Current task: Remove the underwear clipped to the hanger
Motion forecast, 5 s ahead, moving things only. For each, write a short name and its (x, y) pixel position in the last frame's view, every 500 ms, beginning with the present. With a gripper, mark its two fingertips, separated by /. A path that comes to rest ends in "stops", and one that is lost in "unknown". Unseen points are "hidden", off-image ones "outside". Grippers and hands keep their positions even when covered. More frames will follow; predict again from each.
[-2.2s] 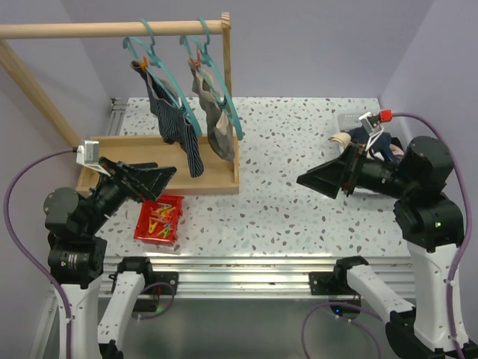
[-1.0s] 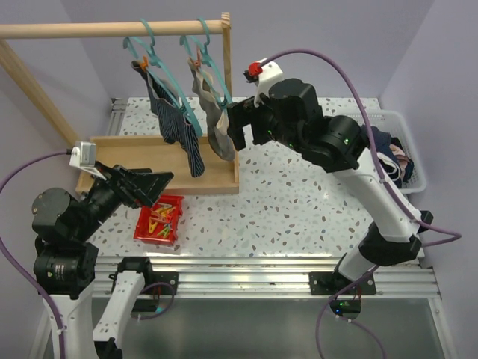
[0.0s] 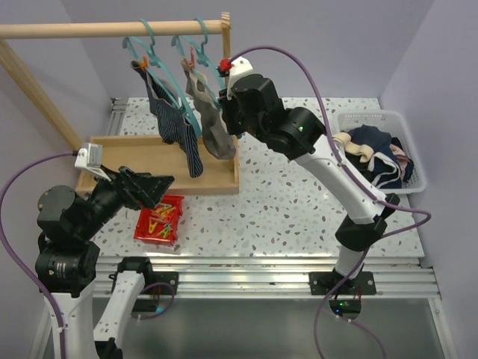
teal plastic hanger: (210, 77) (214, 77) (235, 96) (265, 149) (276, 218) (257, 258) (247, 257) (245, 245) (246, 223) (242, 211) (241, 233)
grey underwear with beige waistband: (210, 114) (216, 118) (237, 142) (267, 196) (288, 261) (279, 298) (271, 295) (265, 277) (261, 254) (252, 223) (248, 227)
teal clothespin: (220, 104) (229, 107) (255, 130) (292, 184) (312, 248) (305, 277) (296, 273) (292, 255) (287, 222) (273, 200) (268, 219)
salmon pink clothespin: (192, 58) (193, 61) (213, 86) (239, 145) (244, 225) (226, 276) (215, 278) (216, 267) (223, 244) (231, 238) (241, 261)
robot's left gripper: (151, 173)/(172, 176) (152, 172)/(173, 173) (150, 161)/(172, 163) (174, 149)/(188, 160) (203, 180)/(206, 198) (223, 215)/(216, 235) (229, 239)/(220, 253) (224, 252)/(223, 254) (231, 222)/(231, 224) (229, 205)/(230, 206) (234, 238)/(236, 239)
robot's right gripper: (225, 115)/(228, 113) (230, 103)/(234, 102) (260, 142)/(263, 140) (307, 190)/(310, 189) (321, 260)/(322, 258) (315, 283)/(316, 281) (308, 274)/(308, 272) (304, 270)/(304, 266) (306, 216)/(331, 210) (297, 215)/(326, 216) (278, 226)/(303, 235)

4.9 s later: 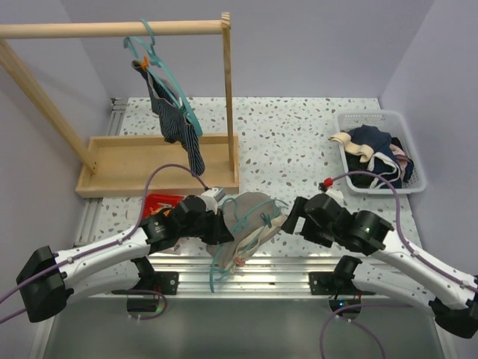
teal plastic hanger: (240, 233) (246, 236) (245, 231) (243, 225) (243, 225) (242, 225) (238, 225) (232, 226) (232, 227) (245, 224) (263, 219)
teal clothespin: (267, 219) (276, 220) (277, 211) (274, 208) (273, 210) (271, 208) (278, 207) (293, 208) (302, 215) (302, 221) hidden
salmon pink clothespin: (239, 261) (250, 262) (248, 257) (242, 252) (242, 252) (240, 251) (236, 250) (229, 250) (229, 249) (243, 247) (263, 245)
robot's left gripper: (231, 238)/(233, 238) (241, 238)/(242, 239) (238, 234)/(239, 234) (232, 231)/(233, 231) (232, 232)/(233, 232) (231, 231)/(232, 231) (227, 231)/(228, 232) (221, 233)/(222, 233) (220, 233)/(221, 233) (234, 230)/(235, 230) (253, 228)/(254, 228)
robot's right gripper: (282, 227)/(307, 236) (266, 214)/(290, 226) (273, 211)/(296, 223) (290, 219)/(311, 232) (267, 208)/(287, 223) (270, 205)/(273, 208) (277, 206)/(279, 207) (300, 200)/(302, 201) (303, 209)/(311, 213) (288, 204)/(307, 212) (274, 231)/(289, 238)

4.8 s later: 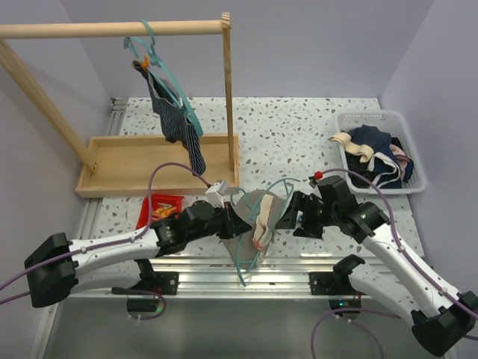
teal plastic hanger: (260, 221) (270, 217) (267, 218) (257, 218) (245, 227) (239, 237) (233, 252) (230, 260) (234, 252) (261, 189) (263, 111)
salmon pink clothespin: (259, 245) (271, 244) (271, 247) (274, 240) (293, 231) (301, 233) (297, 242) (297, 242) hidden (297, 242) (297, 242)
robot's left gripper: (249, 227)/(250, 227) (259, 224)/(260, 224) (260, 224)/(261, 224) (254, 221)/(255, 221) (234, 232)/(235, 232) (229, 240)/(231, 240) (220, 254)/(221, 254) (214, 261)/(215, 262) (202, 249)/(208, 257) (129, 212)/(138, 205) (147, 211)/(163, 203)
robot's right gripper: (276, 226)/(293, 233) (266, 238)/(282, 246) (268, 244)/(275, 247) (276, 245)/(277, 245) (296, 227)/(297, 227) (289, 206)/(314, 210) (278, 207)/(301, 200) (271, 232)/(283, 219) (280, 249)/(281, 247) (302, 208)/(304, 206) (304, 141)/(307, 140)

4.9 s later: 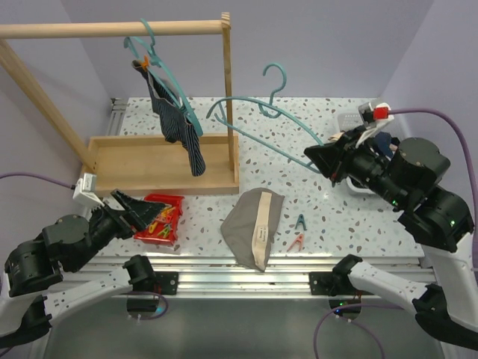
teal plastic hanger: (267, 120) (246, 77) (215, 82) (222, 57) (212, 72) (207, 79) (205, 81) stops
grey underwear with beige waistband: (253, 227) (253, 227) (253, 227) (253, 227) (253, 227) (253, 227) (253, 227) (249, 228) (244, 229) (255, 218) (323, 174)
robot's left gripper: (147, 211)/(163, 204) (151, 210)/(168, 203) (153, 211)/(170, 203) (152, 213)/(167, 204) (150, 214)/(165, 205) (154, 214)/(169, 206) (176, 218)/(195, 212) (185, 223)/(205, 219) (183, 223)/(201, 218) (179, 224)/(196, 218) (179, 223)/(196, 218)
robot's right gripper: (306, 148)/(309, 146) (286, 108)/(290, 106) (241, 120)/(245, 119) (236, 90)/(241, 90) (218, 105)/(222, 104) (240, 151)/(275, 143) (294, 224)/(321, 224) (268, 232)/(291, 232) (252, 231)/(272, 231) (263, 229)/(263, 229) (340, 117)/(340, 117)

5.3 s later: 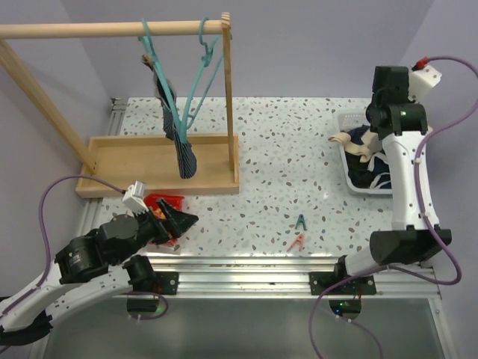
teal plastic hanger: (202, 79) (205, 81) (210, 80) (212, 79) (213, 78) stops
grey underwear with beige waistband: (388, 142) (372, 169) (379, 170) stops
salmon pink clothespin: (297, 242) (297, 242) (297, 242) hidden hidden hidden hidden hidden (172, 218) (159, 202) (163, 197)
robot's left gripper: (179, 222)/(197, 217) (179, 224)/(197, 219) (217, 225)/(239, 230) (260, 235)/(282, 247) (283, 240)/(303, 254) (288, 240)/(301, 249) (283, 242)/(284, 243) (219, 233)/(220, 233) (173, 229)/(175, 228) (152, 206)/(154, 205) (169, 202)/(171, 201)
robot's right gripper: (389, 115)/(389, 115) (354, 163)/(369, 171) (344, 151)/(372, 164) (318, 218)/(344, 227) (328, 208)/(355, 222) (329, 207)/(355, 221) (328, 206)/(355, 220) (327, 205)/(353, 219) (320, 205)/(345, 217) (314, 203)/(339, 215) (312, 201)/(336, 212)

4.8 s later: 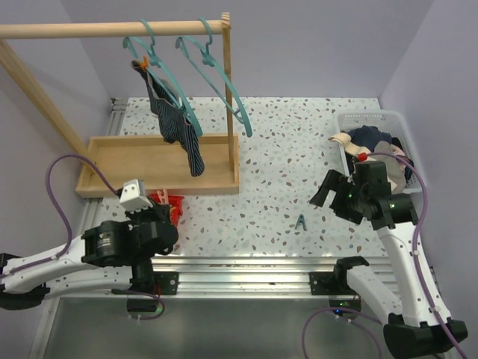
teal clothespin: (300, 222) (300, 222) (300, 222) (300, 222) (300, 222) (300, 222) (300, 226) (256, 239) (181, 242) (160, 236) (159, 231)
salmon pink clothespin: (163, 197) hidden hidden hidden (162, 208) (162, 208) (162, 208) (162, 208) hidden hidden hidden
robot's left gripper: (165, 205)/(166, 205) (158, 184)/(159, 183) (163, 196)/(165, 196) (152, 209)/(175, 200) (146, 198)/(172, 188) (145, 203)/(172, 193) (143, 204)/(169, 193) (124, 196)/(151, 182) (102, 196)/(126, 180) (93, 205)/(114, 188) (88, 206)/(106, 189)
robot's right gripper: (312, 201)/(336, 213) (312, 203)/(337, 213) (312, 204)/(337, 215) (309, 211)/(335, 221) (299, 217)/(325, 222) (293, 216)/(311, 220) (301, 222)/(302, 222) (247, 235)/(249, 235) (163, 239)/(165, 238) (142, 218)/(154, 212) (152, 215)/(175, 200)

